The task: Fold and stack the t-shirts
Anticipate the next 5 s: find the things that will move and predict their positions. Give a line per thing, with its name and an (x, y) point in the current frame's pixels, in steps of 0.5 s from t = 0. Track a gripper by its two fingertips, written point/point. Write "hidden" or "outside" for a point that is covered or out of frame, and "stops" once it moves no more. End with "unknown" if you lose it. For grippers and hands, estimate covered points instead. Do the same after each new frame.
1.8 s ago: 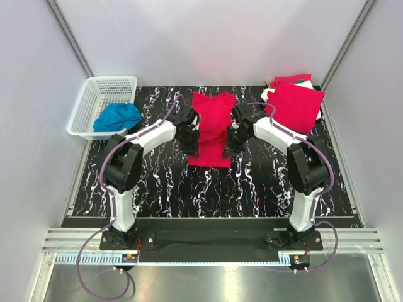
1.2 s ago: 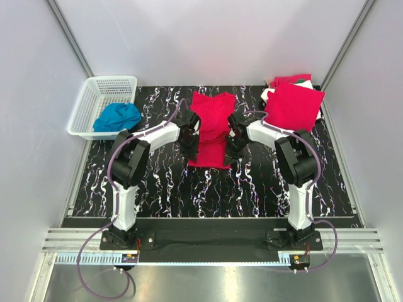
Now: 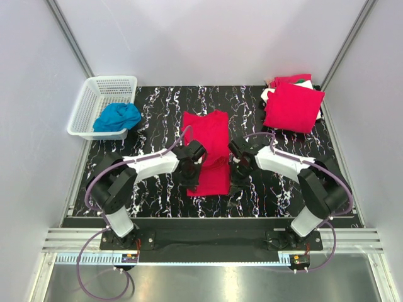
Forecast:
robot's left gripper: (195, 191)/(195, 191) (190, 185)/(196, 186) (193, 165)/(199, 165) (190, 164)/(196, 164) (189, 167)/(195, 167) (189, 167)/(194, 167) (190, 168)/(191, 168) (191, 166)/(191, 166) (189, 161)/(189, 161) (187, 155)/(187, 155) (188, 152)/(188, 152)
robot's right gripper: (230, 193)/(230, 193) (223, 175)/(227, 175) (217, 162)/(223, 162) (221, 162)/(228, 163) (221, 164)/(227, 164) (219, 161)/(226, 162) (222, 160)/(222, 160) (222, 157)/(222, 157) (221, 152)/(221, 152) (221, 150)/(221, 150) (222, 148)/(222, 148)

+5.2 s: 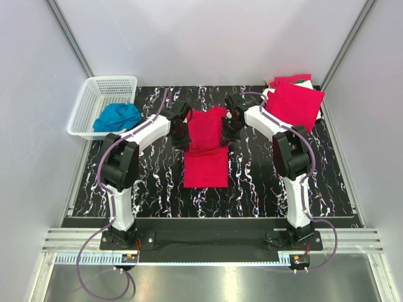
robot's left gripper: (187, 150)/(187, 150) (183, 149)/(186, 148) (180, 139)/(183, 139) (192, 157)/(192, 157) (196, 161)/(196, 161) (198, 153)/(198, 153) (193, 146)/(193, 146) (181, 126)/(184, 126) (166, 140)/(170, 139) (161, 149)/(166, 148) (161, 155)/(170, 151)
robot's right gripper: (221, 146)/(222, 146) (221, 142)/(223, 142) (223, 139)/(224, 139) (226, 140)/(227, 140) (228, 146)/(228, 146) (228, 147)/(229, 148) (228, 147)/(229, 147) (225, 122)/(226, 122) (240, 155)/(242, 156) (245, 166)/(246, 167) (239, 163)/(249, 165)

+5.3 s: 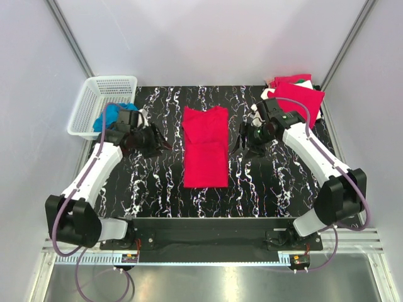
robot's left gripper: (162, 153)/(171, 148) (169, 171)/(176, 165) (170, 180)/(177, 174) (173, 178)/(179, 172) (177, 179)/(184, 173) (180, 182)/(187, 177) (186, 184)/(193, 178) (188, 184)/(194, 179) stops
robot's right gripper: (233, 154)/(244, 158) (233, 179)/(242, 184) (231, 175)/(240, 179) (228, 172)/(237, 177) (225, 176)/(233, 180) (220, 175)/(229, 180) (219, 176)/(227, 181) (212, 177)/(220, 181) (213, 178)/(220, 182) (219, 181)/(229, 185) (215, 182)/(224, 186)

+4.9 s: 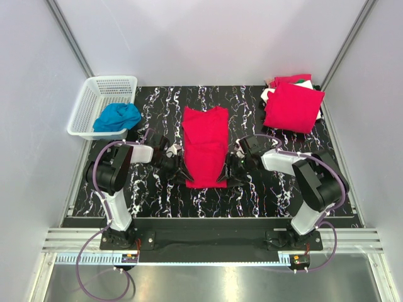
robot's left gripper: (190, 184)/(193, 181) (190, 184)/(193, 181) (190, 184)/(193, 181) (190, 184)/(193, 181) (189, 184)/(193, 181) (189, 183)/(193, 181) (191, 181)/(191, 181) (191, 181)/(191, 181) (191, 180)/(191, 180) (191, 179)/(191, 179) (189, 172)/(189, 172)
robot's right gripper: (218, 182)/(228, 186) (215, 184)/(222, 187) (220, 185)/(228, 188) (217, 183)/(225, 186) (221, 183)/(223, 184) (221, 181)/(229, 183) (226, 182)/(228, 183) (222, 180)/(229, 182) (225, 182)/(227, 182) (224, 182)/(224, 182) (224, 173)/(224, 173)

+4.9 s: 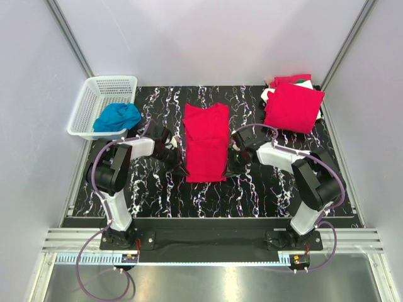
red t-shirt: (207, 143) (207, 138) (208, 131) (207, 124) (207, 117) (208, 115) (209, 113) stops
robot's left gripper: (189, 175)/(189, 175) (190, 162)/(190, 162) (192, 148)/(192, 148) (192, 128)/(192, 128) (193, 112)/(193, 112) (201, 104)/(201, 104) (201, 107)/(201, 107) (200, 107)/(200, 107) (199, 106)/(199, 106) (193, 110)/(199, 106) (190, 93)/(195, 90)
robot's right gripper: (224, 176)/(224, 176) (225, 164)/(225, 164) (225, 153)/(225, 153) (223, 130)/(223, 130) (223, 114)/(223, 114) (222, 115)/(222, 115) (223, 110)/(223, 110) (224, 112)/(224, 112) (224, 111)/(224, 111) (223, 107)/(228, 109) (226, 82)/(231, 84)

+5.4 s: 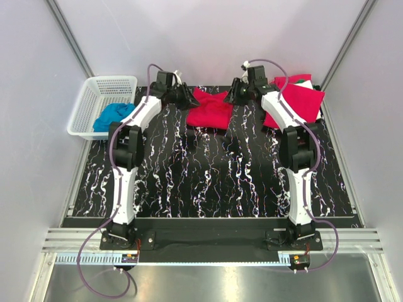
red t-shirt: (210, 110) (211, 110) (211, 110) (212, 116) (212, 123) (213, 127) (213, 128) (211, 129) (208, 137) (207, 147) (208, 149)
robot's left gripper: (197, 106)/(199, 104) (199, 120)/(200, 119) (199, 123)/(200, 123) (199, 122)/(199, 122) (199, 136)/(199, 136) (195, 133)/(196, 133) (197, 127)/(200, 127) (198, 136)/(199, 136) (196, 148)/(197, 148) (193, 162)/(194, 161) (194, 162)/(197, 161)
robot's right gripper: (224, 102)/(229, 103) (221, 112)/(225, 113) (220, 121)/(224, 122) (219, 121)/(222, 122) (219, 131)/(222, 131) (219, 140)/(223, 141) (216, 127)/(220, 128) (217, 137)/(221, 138) (217, 149)/(221, 149) (219, 164)/(222, 164) (218, 161)/(222, 161)

